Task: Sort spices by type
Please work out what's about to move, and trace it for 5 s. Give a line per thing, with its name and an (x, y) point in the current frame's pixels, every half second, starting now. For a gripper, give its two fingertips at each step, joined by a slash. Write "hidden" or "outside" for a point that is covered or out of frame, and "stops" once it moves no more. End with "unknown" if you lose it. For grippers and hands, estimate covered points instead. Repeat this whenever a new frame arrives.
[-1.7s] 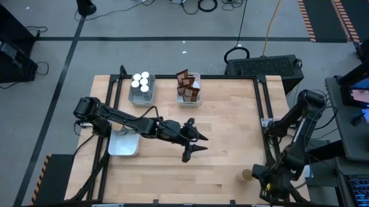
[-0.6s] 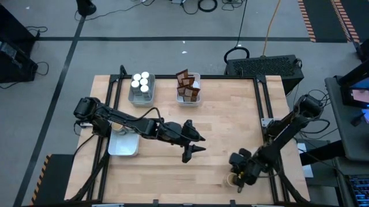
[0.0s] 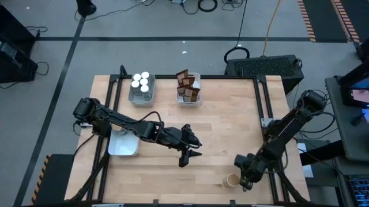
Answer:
spice jar with tan lid: (231, 181) (228, 179) (215, 169) (199, 157) (191, 153) (188, 152) (187, 152) (187, 152) (186, 152) (186, 151) hidden
robot's left gripper: (203, 145)/(203, 154) (201, 147)/(201, 156) (199, 150)/(199, 158) (194, 150)/(194, 158) (193, 147)/(193, 155) (196, 146)/(194, 155) (197, 144)/(195, 157) (196, 145)/(193, 159) (193, 143)/(190, 158) (192, 143)/(191, 154) (188, 135)/(191, 146)
robot's right gripper: (241, 178)/(241, 178) (238, 187)/(238, 187) (221, 176)/(221, 176) (201, 154)/(201, 154) (199, 154)/(199, 154) (204, 163)/(204, 163) stops

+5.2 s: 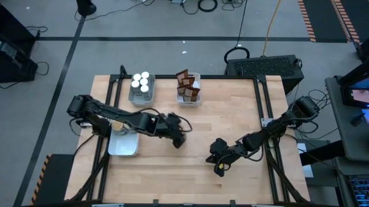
robot's left gripper: (180, 127)/(186, 136) (148, 125)/(158, 130) (127, 134)/(138, 136) (124, 135)/(135, 137) (123, 132)/(134, 134) (120, 133)/(131, 135) (120, 131)/(134, 134) (121, 131)/(134, 134) (141, 126)/(152, 132) (186, 124)/(190, 137) (189, 101)/(193, 115)
robot's right gripper: (206, 161)/(206, 161) (204, 157)/(204, 157) (201, 151)/(201, 151) (201, 150)/(201, 150) (201, 151)/(201, 151) (201, 151)/(201, 151) (201, 152)/(201, 152) (201, 152)/(201, 152) (198, 152)/(198, 152) (192, 150)/(192, 150) (205, 129)/(205, 129)

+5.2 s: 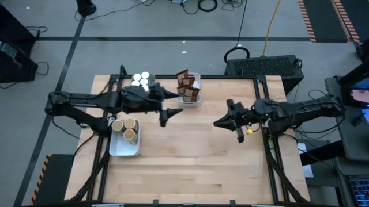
robot's left gripper: (182, 96)/(185, 110) (156, 97)/(158, 108) (147, 103)/(147, 112) (145, 109)/(144, 116) (143, 111)/(141, 118) (145, 113)/(144, 121) stops
robot's right gripper: (213, 124)/(213, 124) (220, 119)/(220, 119) (219, 125)/(219, 125) (221, 127)/(221, 127) (226, 124)/(226, 124) stops

